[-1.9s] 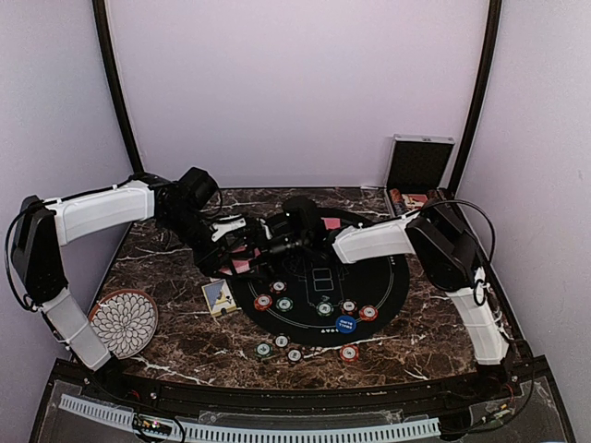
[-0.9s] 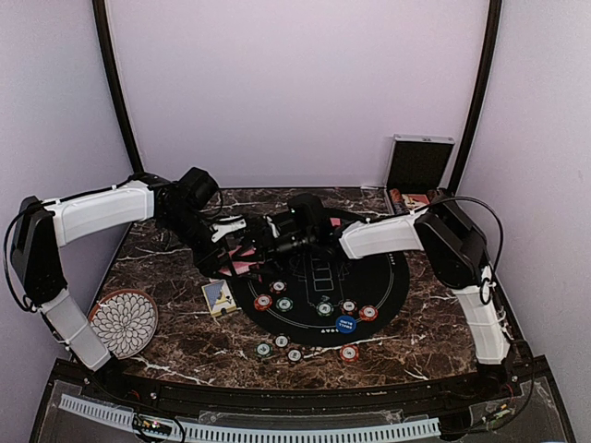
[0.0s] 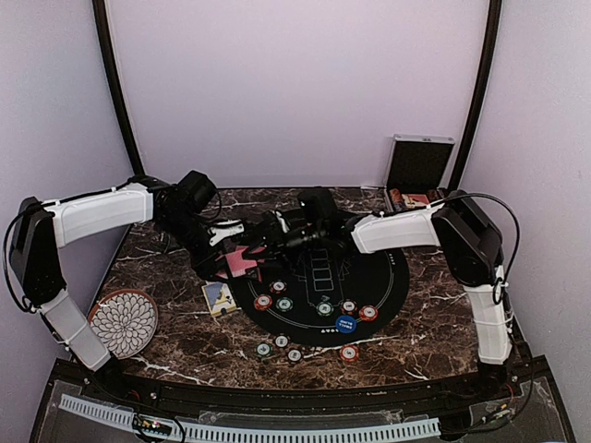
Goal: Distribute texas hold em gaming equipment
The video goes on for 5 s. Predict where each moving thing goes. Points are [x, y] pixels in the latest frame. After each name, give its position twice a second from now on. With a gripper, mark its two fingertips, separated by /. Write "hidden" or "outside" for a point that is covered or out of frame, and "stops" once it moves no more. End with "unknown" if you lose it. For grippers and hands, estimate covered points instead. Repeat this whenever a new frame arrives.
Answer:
red-backed playing card: [239, 261] [240, 261] [260, 253] [332, 283] [346, 282] stops
right gripper: [242, 256]/[248, 259] [246, 260]/[248, 263] [273, 250]/[274, 253] [341, 279]/[342, 282] [354, 280]/[355, 282] [356, 281]/[358, 283] [332, 260]/[342, 271] [284, 245]/[301, 264] [241, 252]/[258, 272] [228, 252]/[244, 272] [225, 258]/[240, 276]

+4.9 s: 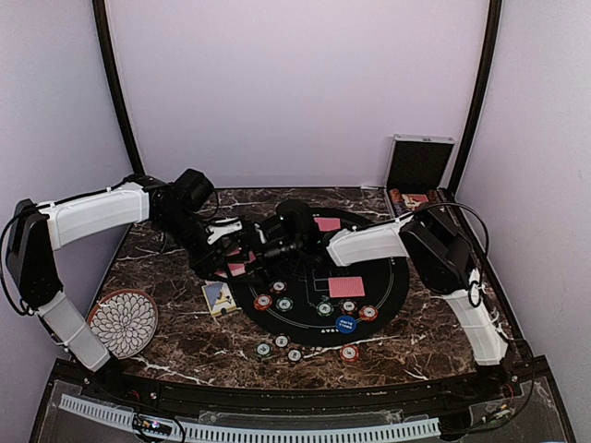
red-backed playing card: [233, 264] [235, 263] [239, 261] [243, 258] [251, 252] [258, 245] [261, 234] [252, 243] [249, 251] stops
right gripper: [224, 258]/[239, 276] [227, 259]/[242, 275] [235, 256]/[248, 270] [244, 251]/[251, 256] [256, 244]/[260, 247] [267, 236]/[269, 239] [269, 227]/[270, 230] [257, 237]/[259, 239] [252, 232]/[265, 243] [268, 220]/[282, 238] [244, 239]/[261, 258]

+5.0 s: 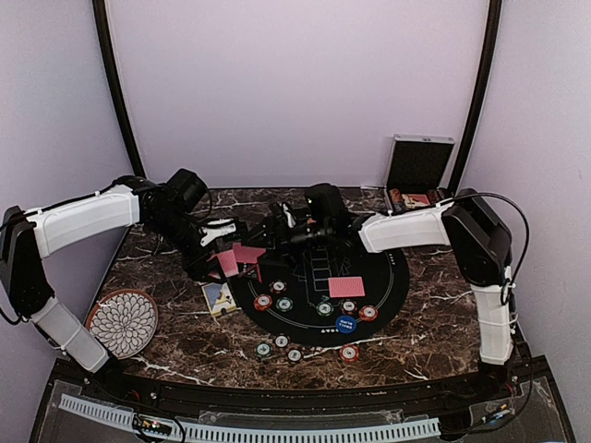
red-backed playing card: [226, 264] [226, 262] [227, 261] [229, 261] [235, 258] [245, 248] [255, 238] [275, 226] [315, 209] [325, 207] [323, 211]
right gripper: [242, 241]/[259, 259] [228, 251]/[244, 268] [220, 253]/[235, 272] [221, 258]/[235, 272] [230, 256]/[244, 265] [245, 245]/[254, 252] [259, 234]/[264, 238] [281, 221]/[283, 224] [321, 205]/[323, 207] [330, 203]/[331, 205] [329, 205]/[332, 208]

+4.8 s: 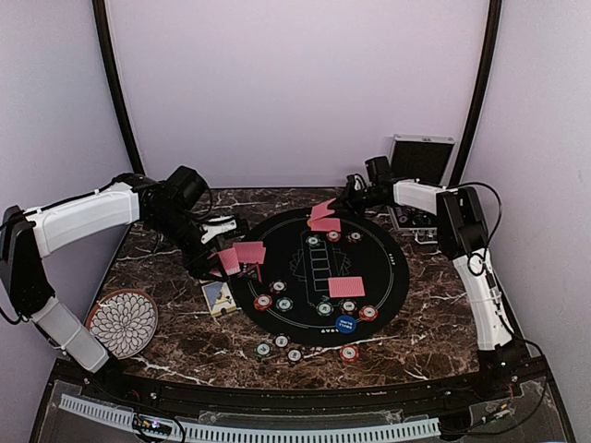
right gripper: [328, 206]/[330, 208] [332, 203]/[338, 208] [336, 201]/[345, 209] [327, 200]/[340, 212] [273, 233]/[287, 248] [234, 252]/[248, 269] [225, 255]/[239, 273] [223, 259]/[237, 274] [232, 257]/[243, 270] [236, 254]/[245, 267] [240, 254]/[244, 258]

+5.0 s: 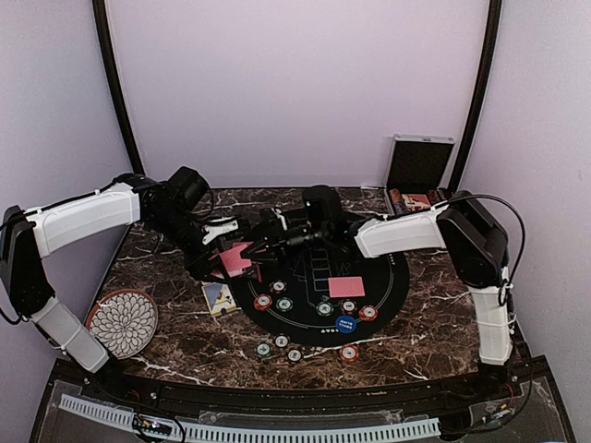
red-backed playing card: [346, 287] [346, 287] [346, 287] [346, 287] [346, 287] [346, 287] [346, 287] [357, 289] stops
red-backed playing card: [235, 260] [259, 255] [333, 269] [352, 280] [357, 286] [357, 287] [357, 287] [362, 289] stops
right gripper: [240, 254]/[244, 258] [271, 247]/[272, 250] [342, 262]/[343, 265] [362, 273]/[362, 276] [371, 269]/[384, 274] [334, 260]/[352, 270] [316, 268]/[333, 274] [327, 279]/[343, 282] [299, 253]/[319, 263] [266, 250]/[286, 268] [242, 256]/[261, 278]

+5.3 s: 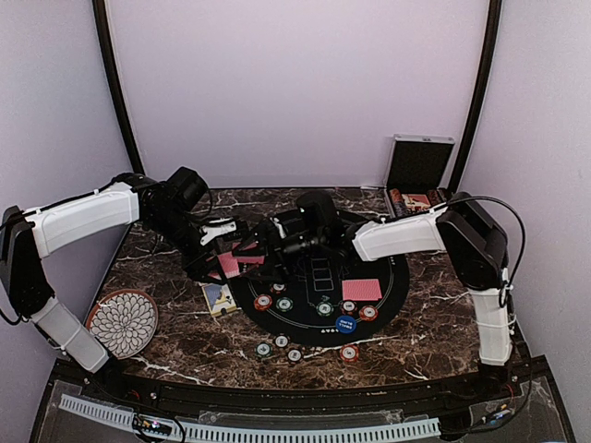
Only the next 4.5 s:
red-backed playing card: [226, 265] [226, 265] [226, 265] [231, 265] [232, 263] [232, 262] [232, 261] [233, 261] [252, 256] [286, 246]
right gripper: [232, 254]/[250, 275] [221, 257]/[238, 279] [216, 265]/[233, 284] [228, 261]/[241, 274] [235, 255]/[242, 272] [239, 257]/[244, 267] [238, 254]/[245, 261] [241, 257]/[246, 262] [264, 252]/[266, 255] [295, 240]/[297, 243]

